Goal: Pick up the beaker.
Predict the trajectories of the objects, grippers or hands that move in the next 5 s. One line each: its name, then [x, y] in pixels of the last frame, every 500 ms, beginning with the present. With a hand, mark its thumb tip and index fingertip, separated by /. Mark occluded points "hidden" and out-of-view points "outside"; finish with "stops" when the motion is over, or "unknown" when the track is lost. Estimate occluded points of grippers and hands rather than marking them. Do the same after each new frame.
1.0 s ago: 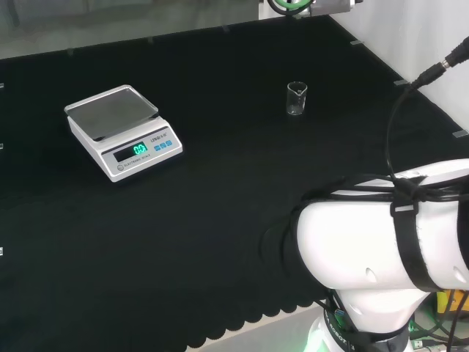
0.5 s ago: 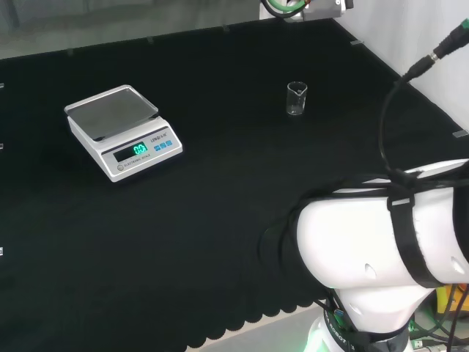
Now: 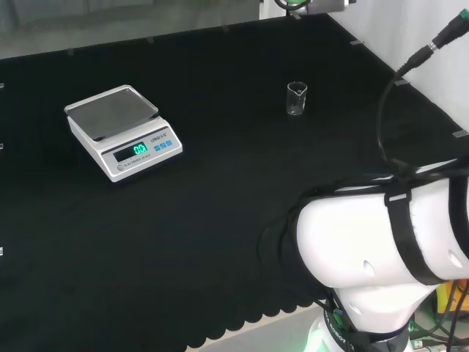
white robot hand: outside [241, 1]/[292, 6] [248, 20]/[297, 23] [238, 19]/[287, 26] [243, 44]/[289, 48] [250, 65]/[296, 66] [256, 75]/[300, 75] [260, 81]/[303, 81] [268, 84]/[308, 84] [276, 86]/[313, 87] [279, 93]/[312, 94]

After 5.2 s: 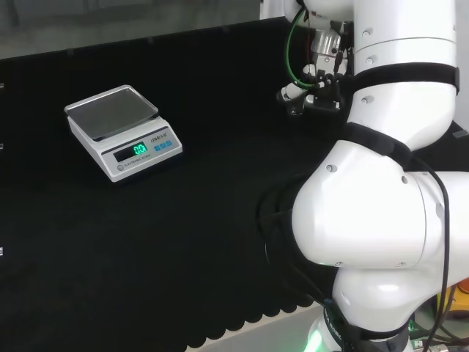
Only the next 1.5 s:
small clear glass beaker: [295, 100] [293, 94] [292, 75] [292, 61]
white robot hand: [279, 98]/[309, 97] [280, 95]/[304, 95] [278, 75]/[303, 77] [277, 59]/[303, 61]

